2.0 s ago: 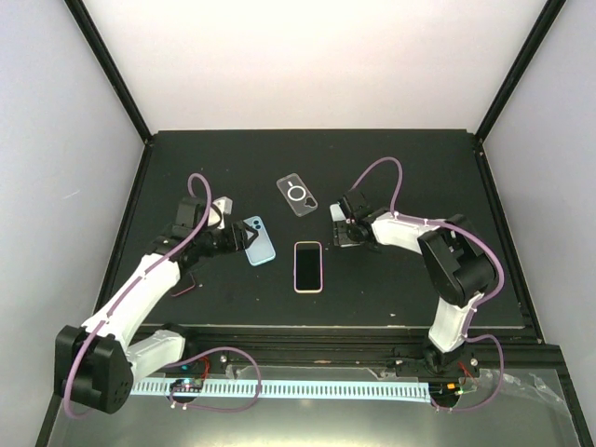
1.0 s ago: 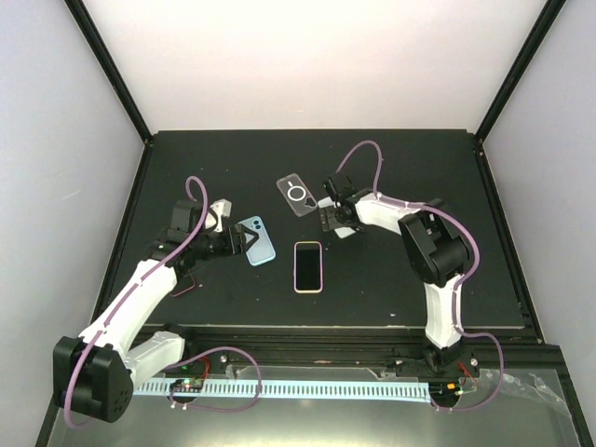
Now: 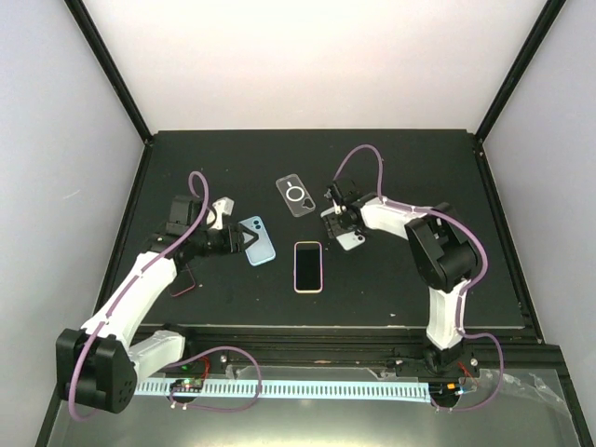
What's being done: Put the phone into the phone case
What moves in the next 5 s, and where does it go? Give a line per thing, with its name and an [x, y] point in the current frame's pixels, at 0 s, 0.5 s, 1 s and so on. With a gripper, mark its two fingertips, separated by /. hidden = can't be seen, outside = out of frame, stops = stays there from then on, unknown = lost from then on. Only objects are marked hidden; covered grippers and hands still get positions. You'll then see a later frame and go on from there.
pale green phone: [343, 228] [344, 238] [344, 238] [344, 238] [344, 239] [345, 241] [338, 243] [321, 245] [299, 251] stops
robot's left gripper: [243, 239]/[257, 236] [251, 232]/[263, 229] [257, 232]/[268, 228] [255, 236]/[266, 232] [254, 237]/[266, 234] [253, 237]/[265, 233] [253, 236]/[265, 232] [264, 238]/[273, 232] [271, 235]/[276, 229] [274, 233]/[276, 231] [276, 232]/[276, 232]
robot's right gripper: [330, 228]/[352, 221] [318, 233]/[334, 223] [315, 240]/[335, 225] [332, 242]/[355, 228] [331, 244]/[354, 230] [332, 243]/[351, 230] [329, 245]/[348, 231] [310, 247]/[326, 228] [292, 257]/[305, 233] stops

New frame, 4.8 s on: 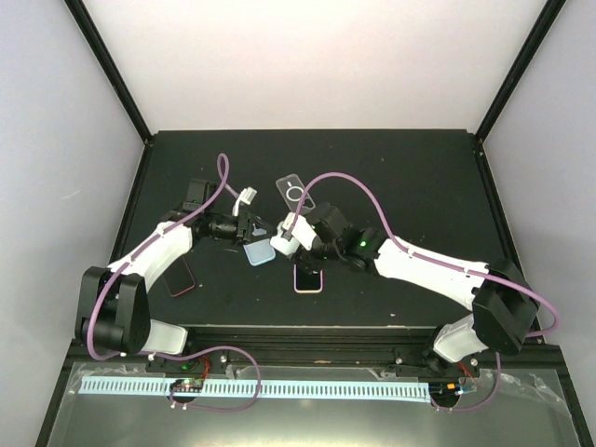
pale green phone: [296, 252] [294, 250] [289, 223] [284, 222] [287, 225] [289, 225] [286, 219] [295, 218] [307, 219] [312, 219] [314, 219]
robot's left gripper: [276, 233]/[276, 233] [275, 231]/[275, 230] [269, 218]/[270, 218] [270, 223]/[272, 224] [278, 234]/[278, 235] [283, 236]/[284, 237] [273, 222]/[284, 241] [221, 211]/[251, 223] [219, 227]/[239, 226] [235, 237]/[247, 235] [239, 243]/[246, 242]
robot's right gripper: [289, 258]/[302, 234] [289, 252]/[310, 221] [310, 199]/[336, 198] [295, 214]/[308, 227] [291, 213]/[301, 229] [289, 222]/[295, 231] [290, 227]/[291, 229] [304, 226]/[305, 228] [311, 231]/[313, 232] [314, 232]/[316, 233] [316, 231]/[318, 232]

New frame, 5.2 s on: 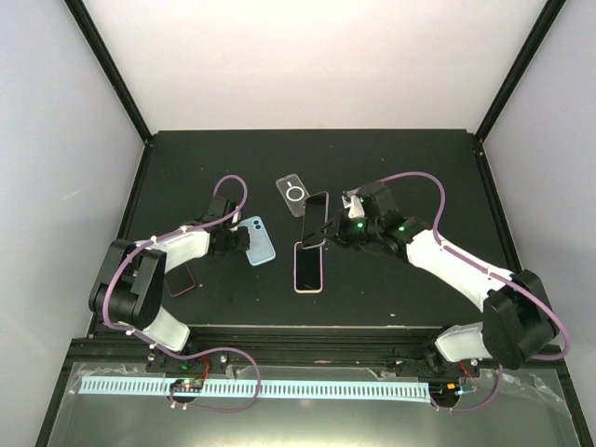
pale green phone: [315, 220] [315, 220] [314, 222] [305, 233] [285, 244] [268, 253] [262, 260] [259, 259] [260, 260] [264, 261] [267, 262]
light blue phone case: [256, 241] [256, 244] [257, 253] [261, 264] [262, 264] [262, 264] [260, 264] [257, 264] [260, 263] [264, 263] [268, 264]
robot's left gripper: [240, 243]/[245, 242] [243, 244]/[245, 244] [243, 254]/[244, 254] [247, 268]/[253, 266] [238, 250]/[251, 245] [234, 258]/[244, 251] [238, 264]/[247, 258] [241, 269]/[249, 263] [248, 272]/[253, 267] [248, 268]/[253, 264] [245, 265]/[251, 261]
robot's right gripper: [317, 232]/[319, 233] [317, 232]/[319, 233] [318, 233]/[320, 234] [308, 247]/[310, 248] [288, 258]/[290, 259] [272, 263]/[274, 264] [266, 270]/[269, 271] [264, 269]/[267, 270] [263, 270]/[266, 271] [268, 271]/[276, 274] [273, 264]/[286, 266]

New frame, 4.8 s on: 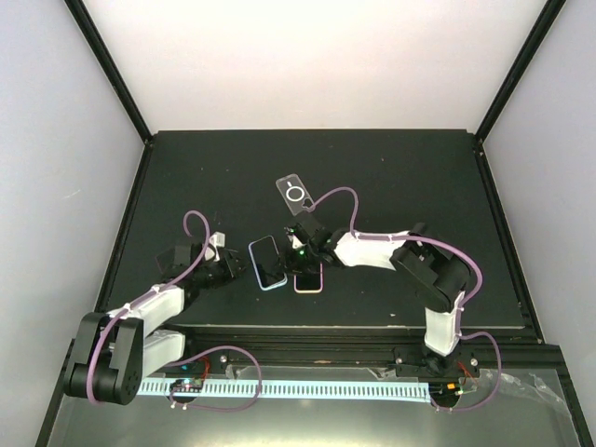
pale green phone: [267, 262] [267, 262] [267, 263] [267, 263] [266, 263] [265, 263] [260, 263] [254, 263] stops
light blue phone case: [268, 264] [268, 264] [267, 264] [267, 264] [266, 264] [265, 264] [262, 264] [256, 266] stops
robot's left gripper: [245, 265]/[251, 262] [246, 268]/[253, 264] [247, 267]/[253, 263] [251, 267]/[257, 264] [250, 266]/[255, 263] [251, 267]/[254, 265] [249, 269]/[252, 267] [243, 273]/[250, 268] stops
robot's right gripper: [274, 268]/[284, 271] [269, 256]/[280, 257] [273, 259]/[282, 260] [266, 260]/[272, 260] [274, 257]/[291, 259] [262, 259]/[279, 262] [261, 255]/[275, 262] [254, 252]/[265, 261] [254, 261]/[262, 267] [257, 265]/[262, 269] [257, 264]/[262, 268]

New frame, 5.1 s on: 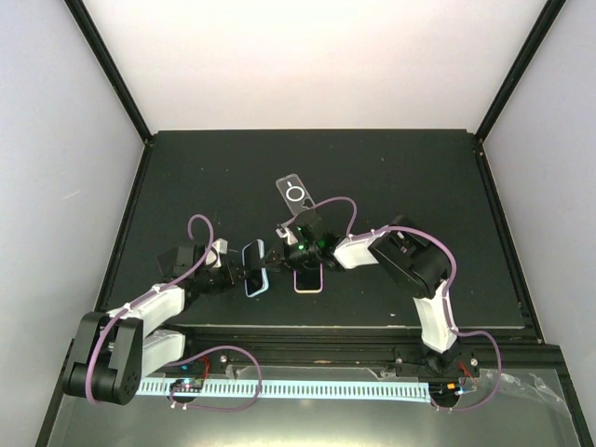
pale green phone: [252, 267] [254, 267] [264, 256] [265, 249] [265, 246] [265, 246] [266, 247] [269, 254] [271, 258] [270, 257] [268, 252]
light blue phone case: [255, 268] [256, 268] [264, 256] [265, 249] [265, 246] [265, 246] [266, 247] [269, 254] [271, 258] [270, 257] [268, 252]
robot's left gripper: [245, 275]/[251, 272] [245, 275]/[252, 272] [251, 265]/[259, 261] [257, 258]/[259, 257] [257, 251]/[257, 251] [257, 252]/[257, 252] [257, 252]/[257, 252] [260, 260]/[260, 260] stops
robot's right gripper: [258, 265]/[261, 267] [259, 266]/[264, 269] [269, 256]/[272, 257] [271, 252]/[273, 252] [272, 255]/[276, 257] [276, 261]/[277, 262] [277, 258]/[281, 260] [278, 236]/[288, 237] [278, 228]/[283, 228] [281, 226]/[282, 226] [280, 235]/[288, 239]

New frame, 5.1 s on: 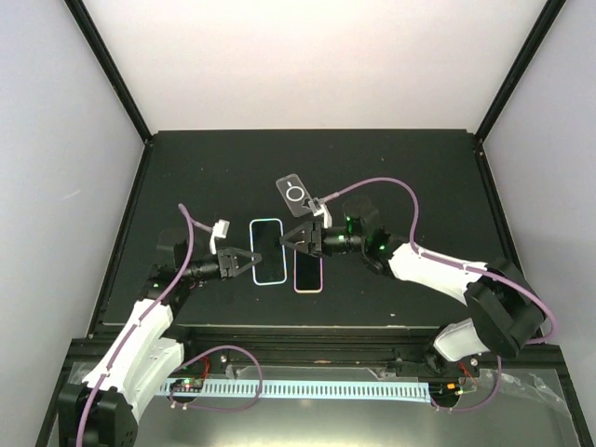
pale green phone: [268, 251] [270, 250] [272, 251] [296, 257] [338, 270] [353, 278] stops
light blue phone case: [268, 251] [270, 250] [272, 251] [296, 257] [338, 270] [353, 278] stops
dark phone with magenta edge: [176, 272] [176, 272] [176, 272] [176, 272] [176, 272] [176, 272] [176, 272] [175, 272] [176, 270] [184, 259] [191, 249]
robot's left gripper: [259, 257]/[260, 257] [258, 247]/[258, 247] [255, 248]/[258, 245] [246, 252]/[259, 243] [223, 256]/[245, 242] [188, 265]/[215, 244] [162, 271]/[188, 245] [153, 281]/[175, 254] [163, 280]/[185, 255] [176, 268]/[198, 243] [189, 258]/[210, 234]
robot's right gripper: [280, 240]/[288, 244] [276, 248]/[279, 250] [277, 251]/[278, 252] [303, 261]/[305, 262] [351, 278]/[353, 279] [359, 282]/[362, 283] [360, 279]/[377, 286] [357, 259]/[385, 267] [355, 256]/[383, 264] [346, 235]/[372, 243] [330, 207]/[353, 213]

